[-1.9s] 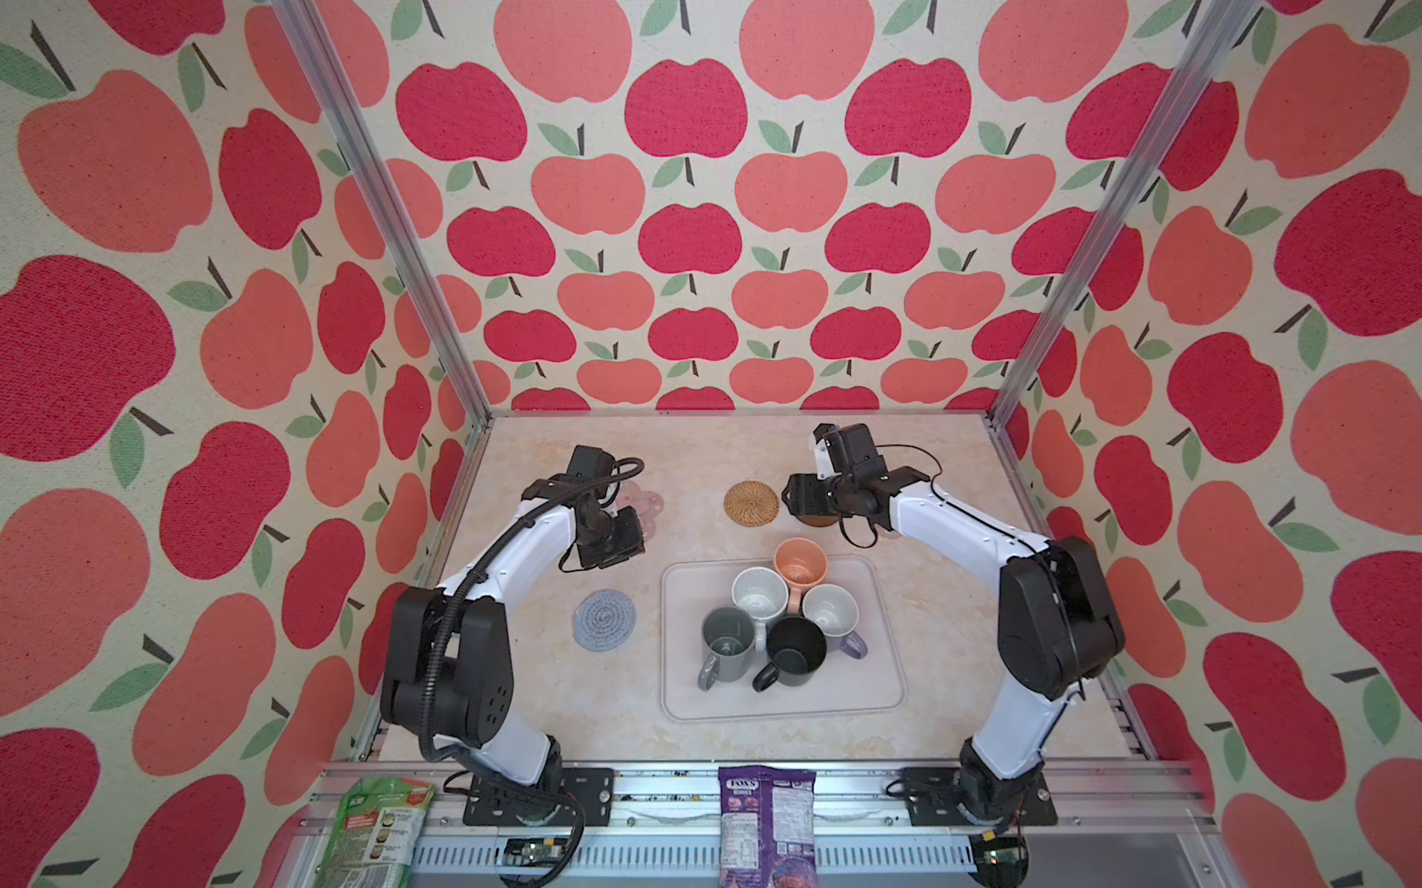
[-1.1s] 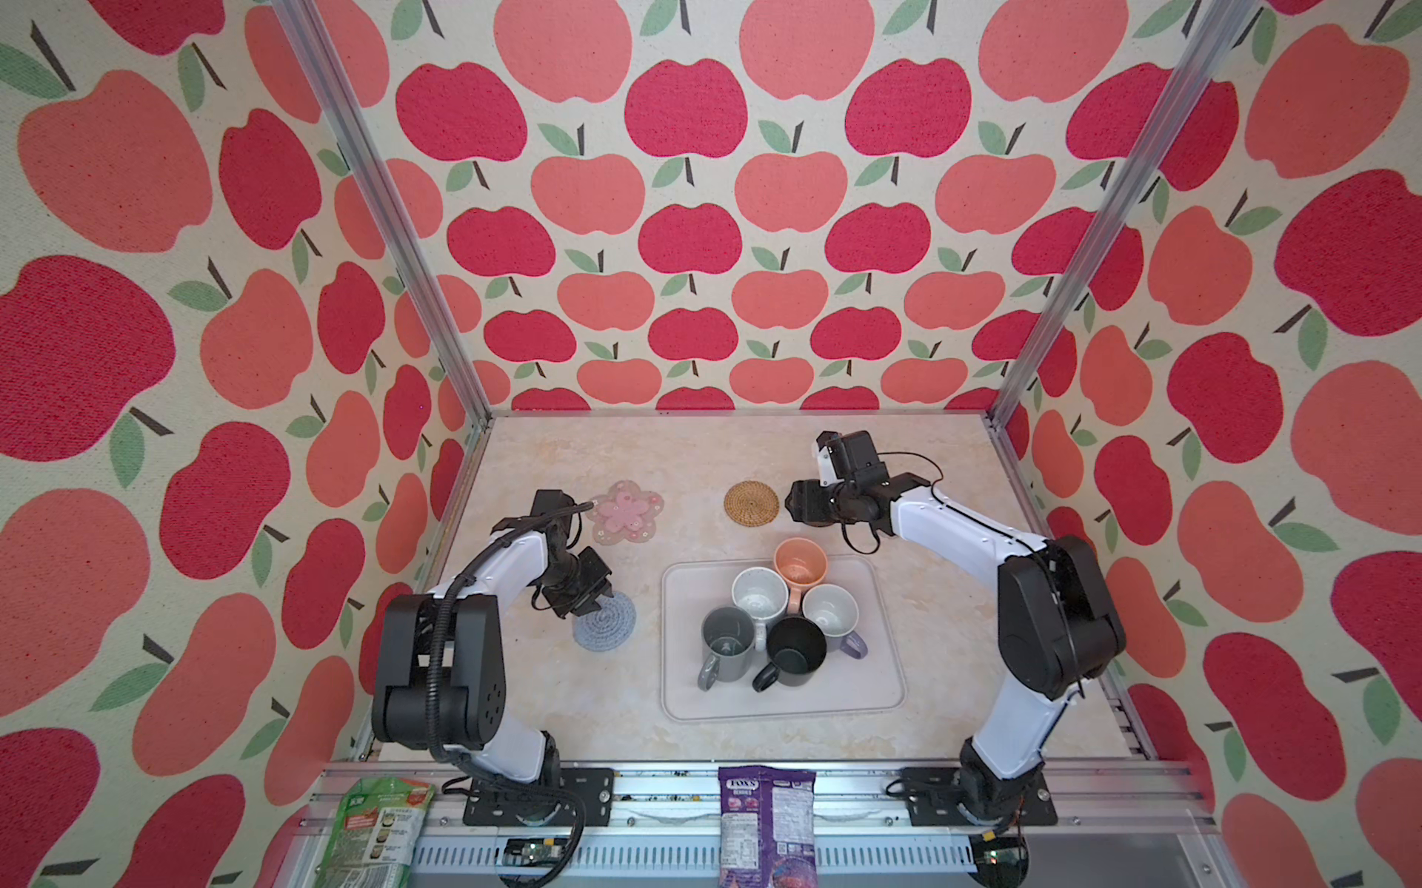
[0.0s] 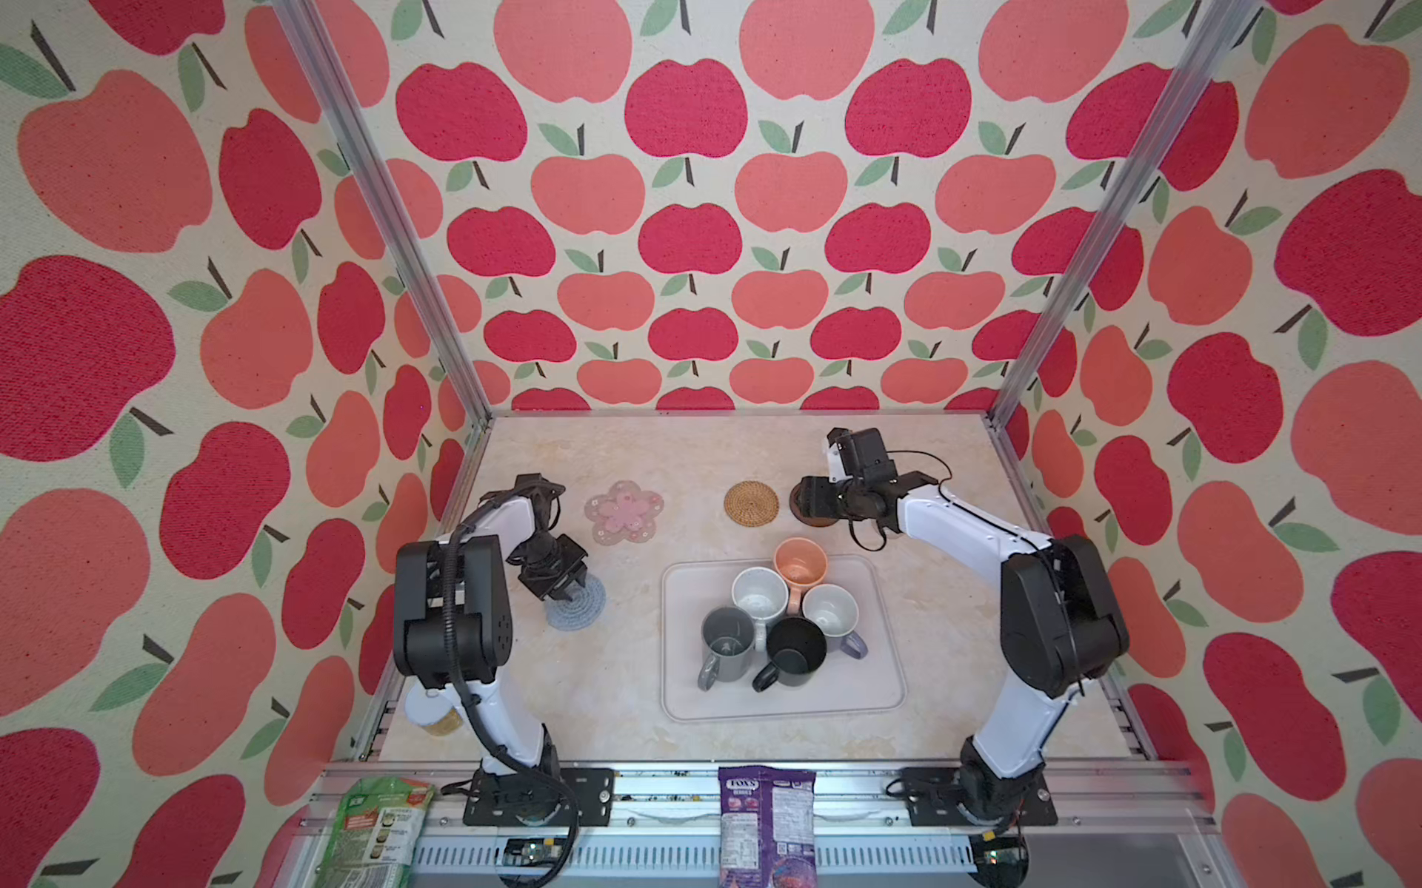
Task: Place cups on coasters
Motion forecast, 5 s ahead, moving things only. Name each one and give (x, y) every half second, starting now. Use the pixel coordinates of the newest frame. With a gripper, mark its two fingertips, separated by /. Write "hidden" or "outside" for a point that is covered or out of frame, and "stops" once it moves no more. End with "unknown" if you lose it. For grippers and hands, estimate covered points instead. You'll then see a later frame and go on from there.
blue-gray round coaster: (573, 599) (533, 562) (524, 519) (555, 471) (615, 442) (664, 442) (691, 457) (689, 486) (691, 499) stops
left gripper: (567, 597)/(584, 582) (533, 557)/(549, 544) (529, 513)/(542, 499) (560, 466)/(573, 453) (613, 448)/(627, 433) (658, 448)/(671, 435) (682, 462)/(698, 448) (680, 488)/(696, 475) (684, 499)/(700, 486) stops

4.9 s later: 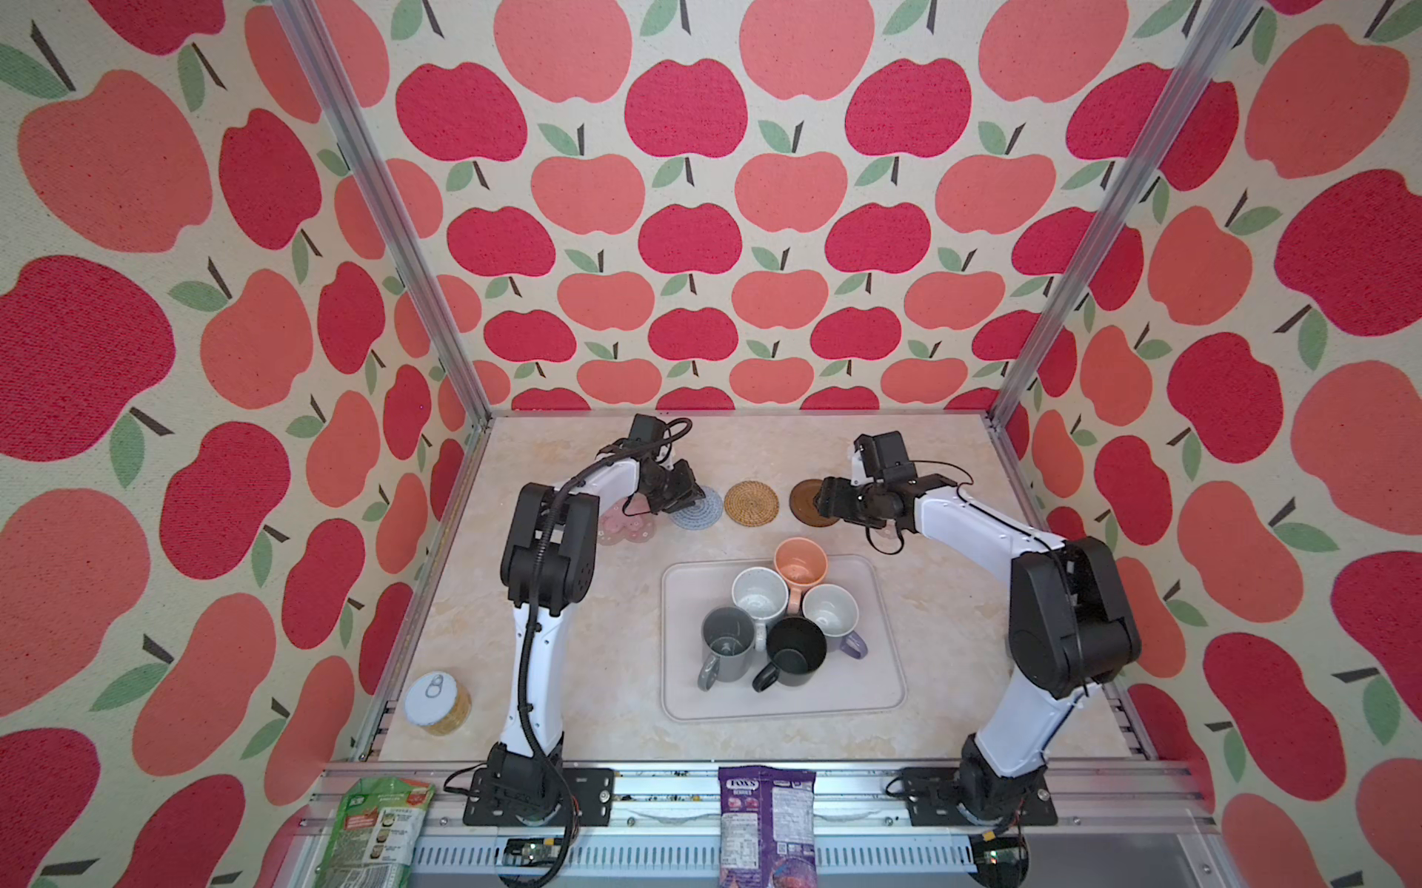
left gripper: (689, 506)/(704, 493) (687, 506)/(703, 493) (687, 503)/(702, 489) (688, 500)/(703, 487) (685, 499)/(701, 486) (671, 504)/(685, 491) (651, 513)/(663, 500) (635, 515)/(648, 501) (624, 508)/(635, 495) stops
right gripper: (818, 511)/(818, 493) (820, 511)/(820, 493) (820, 511)/(820, 493) (821, 512)/(821, 494) (824, 513)/(824, 495) (832, 512)/(832, 494) (840, 509)/(840, 491) (841, 503)/(842, 485) (845, 495)/(847, 478) (858, 500)/(860, 482) (869, 507)/(871, 490)

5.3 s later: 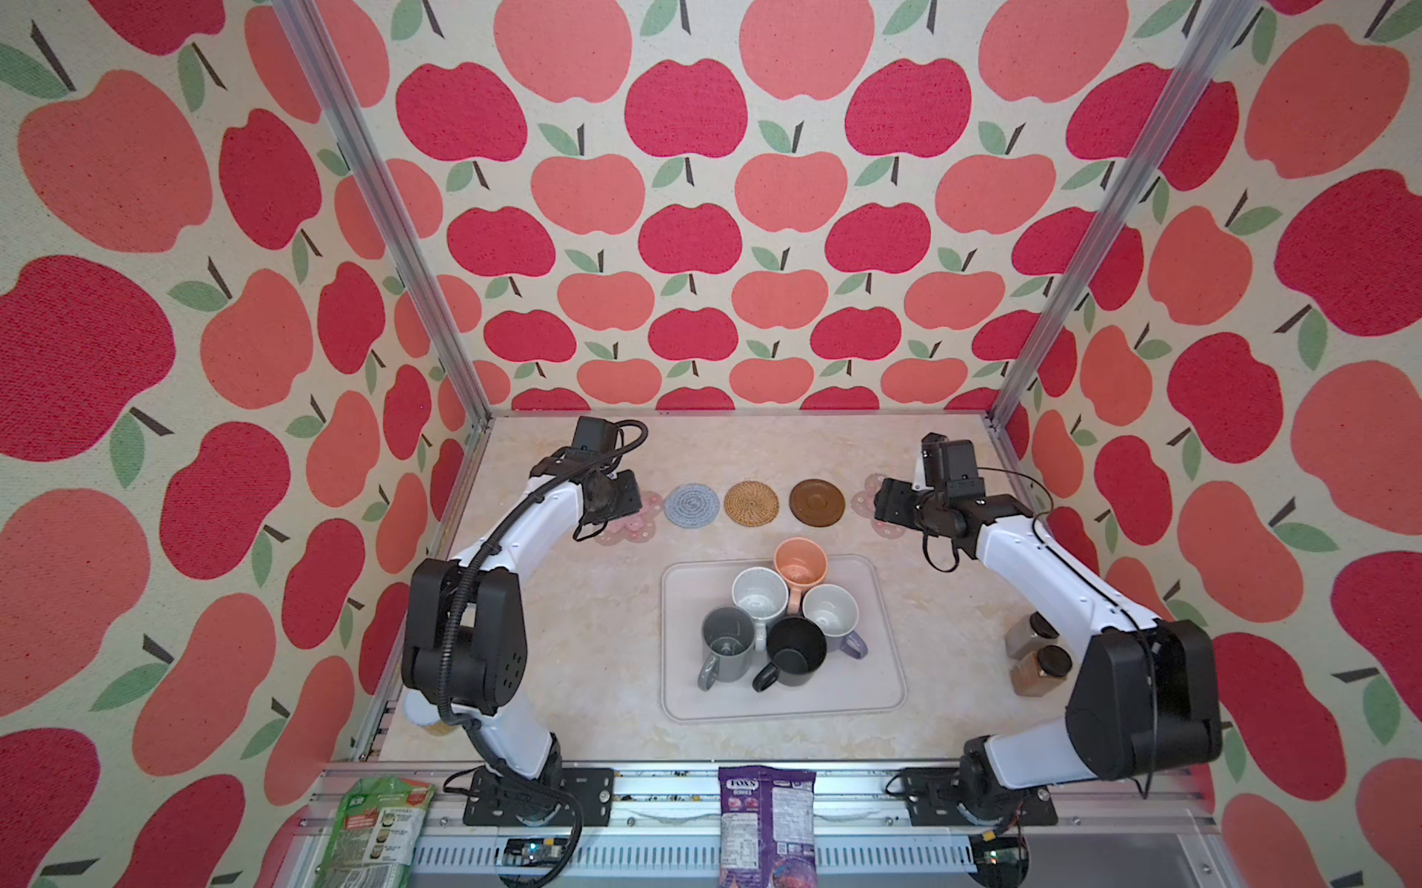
left gripper: (631, 513)/(640, 497) (653, 531)/(660, 511) (668, 571)/(677, 549) (682, 626)/(692, 605) (695, 664)/(710, 648) (702, 682)/(720, 670) (704, 682)/(719, 674) (707, 681)/(717, 677) (707, 679)/(716, 674) (706, 676)/(715, 671) (700, 669)/(709, 665)
right gripper: (873, 513)/(875, 495) (871, 531)/(873, 513) (867, 562)/(868, 544) (870, 577)/(870, 558) stops

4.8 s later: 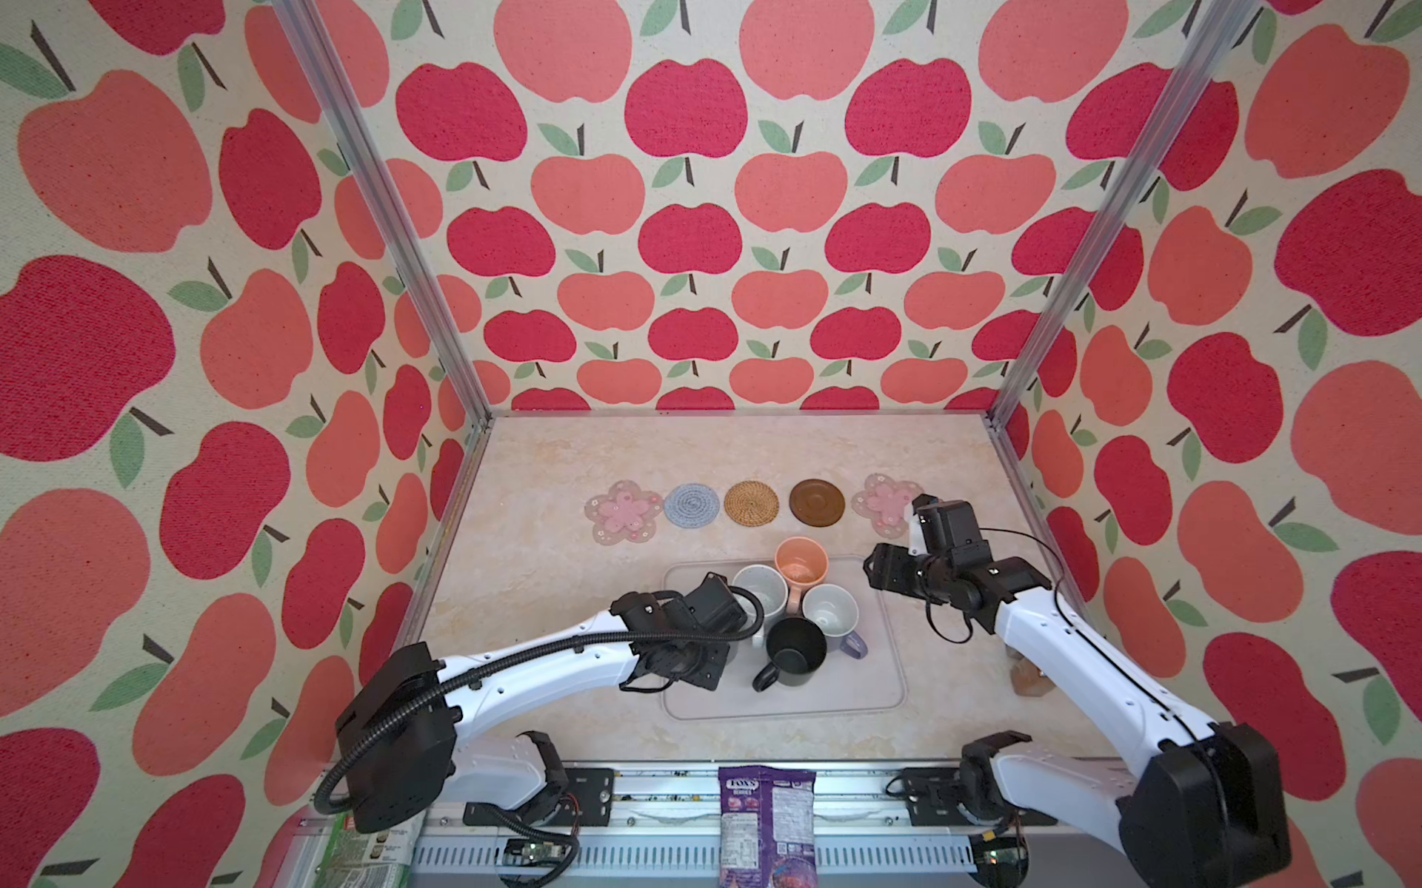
gray mug: (718, 630) (707, 622) (680, 592) (652, 562) (626, 530) (617, 508) (613, 500) stops
left gripper: (704, 673)/(713, 668) (693, 664)/(702, 659) (670, 632)/(680, 629) (646, 599)/(657, 597) (621, 564)/(633, 562) (612, 539)/(623, 537) (609, 528)/(620, 526) (612, 527)/(623, 525) (614, 522)/(625, 519) stops

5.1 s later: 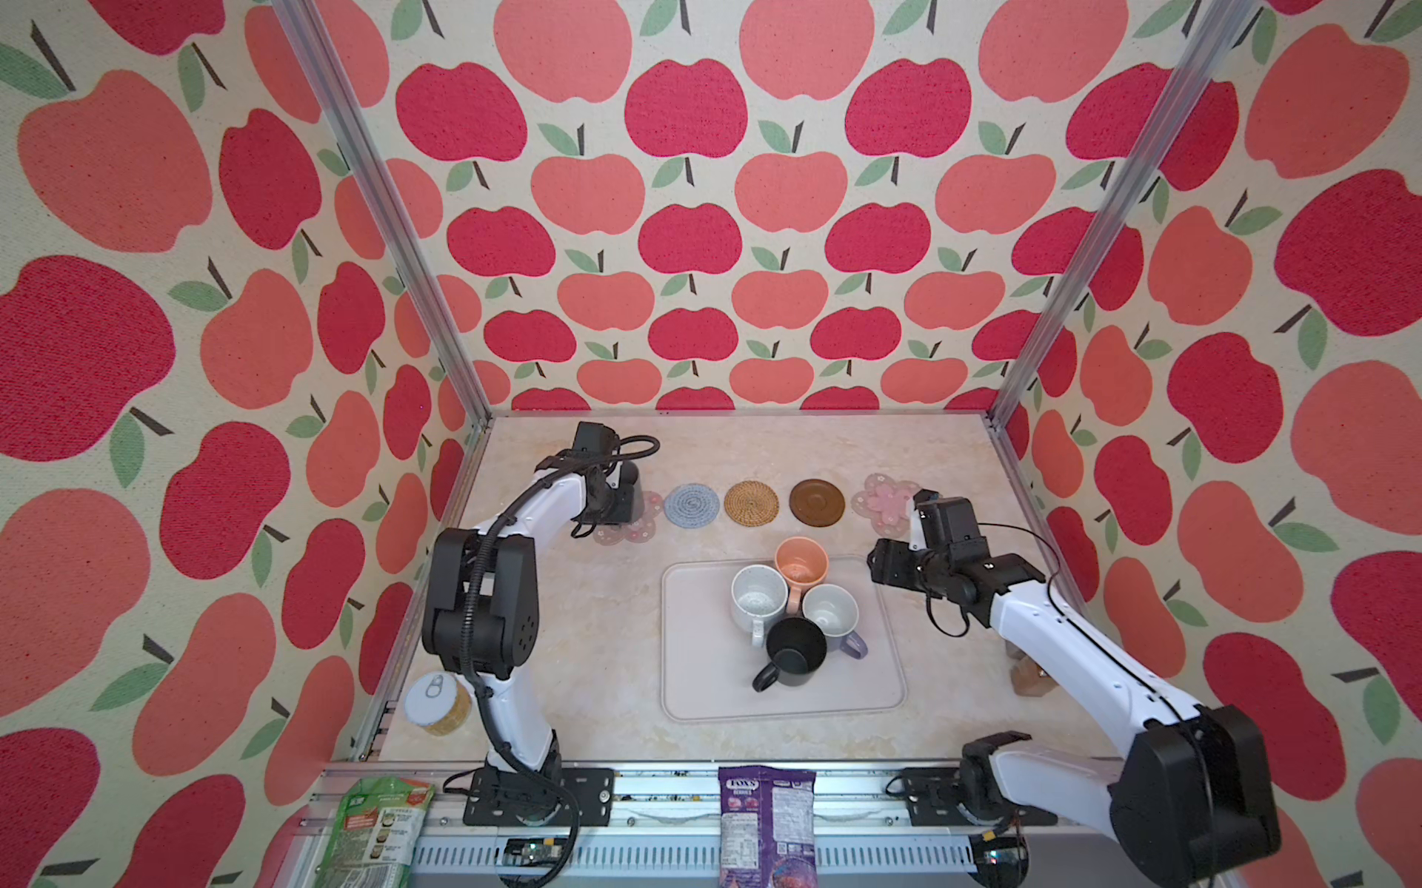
right gripper: (869, 575)/(869, 555) (871, 573)/(871, 553) (873, 575)/(873, 555) (876, 578)/(876, 558) (878, 581)/(878, 561) (878, 586)/(878, 566) (878, 591)/(878, 571) (877, 591)/(877, 571) (875, 591)/(875, 571) (876, 592)/(876, 572) (877, 606)/(877, 586)

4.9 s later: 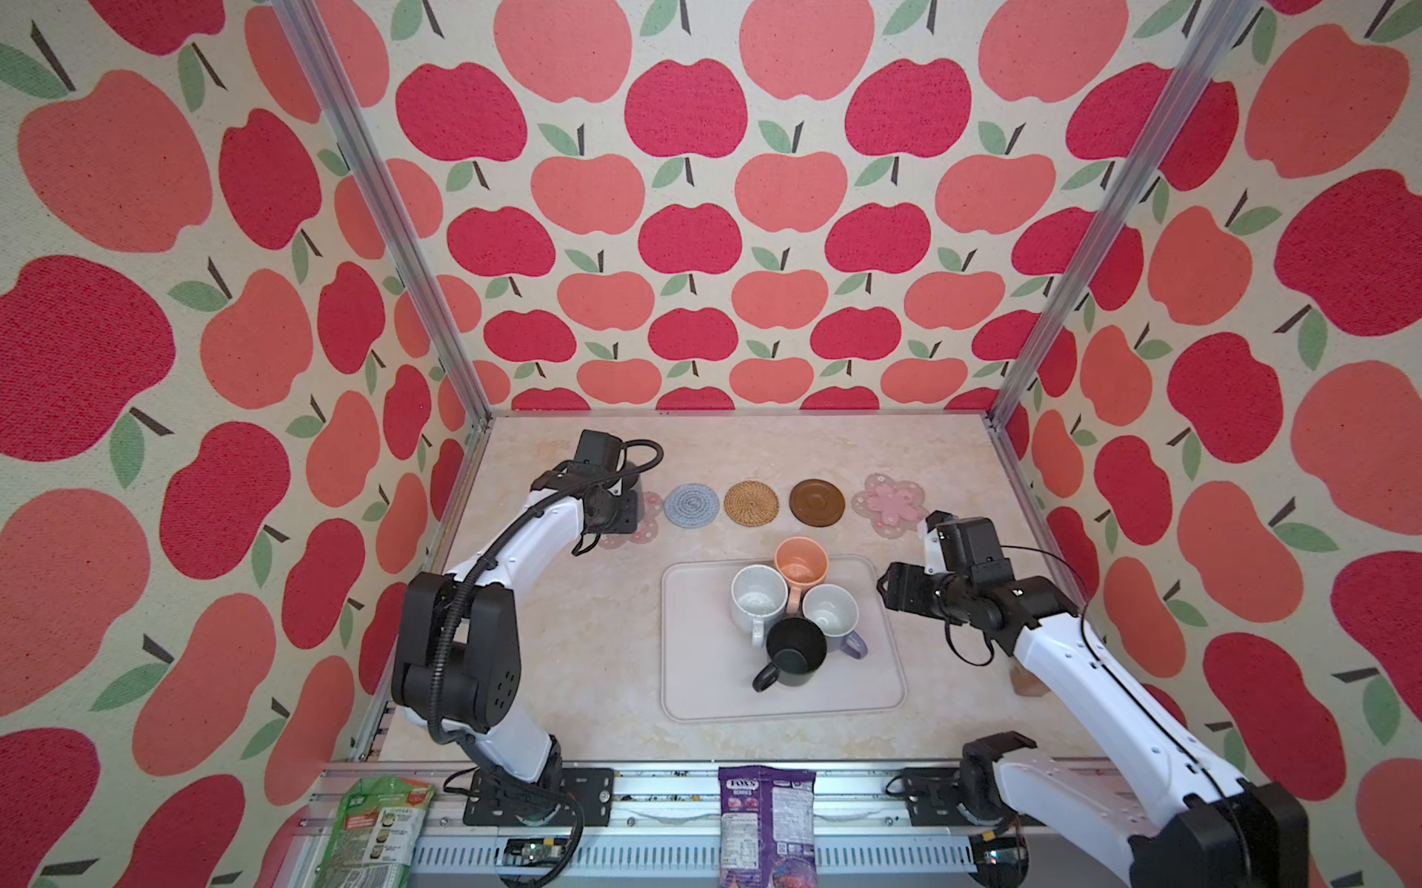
purple mug with white interior: (833, 619) (833, 619) (833, 619) (833, 618) (833, 616) (833, 614) (838, 610) (846, 607) (854, 608) (869, 603) (878, 576)
left gripper: (615, 524)/(635, 519) (620, 537)/(642, 533) (624, 548)/(647, 544) (630, 546)/(652, 541) (635, 543)/(658, 538) stops
right gripper: (880, 599)/(880, 579) (866, 634)/(868, 613) (851, 664)/(855, 642) (847, 658)/(853, 641) (844, 653)/(850, 640) (843, 648)/(850, 638) (847, 644)/(854, 636) (852, 642)/(859, 635) (860, 642)/(867, 635) (870, 636)/(879, 630) (875, 610)/(884, 605)

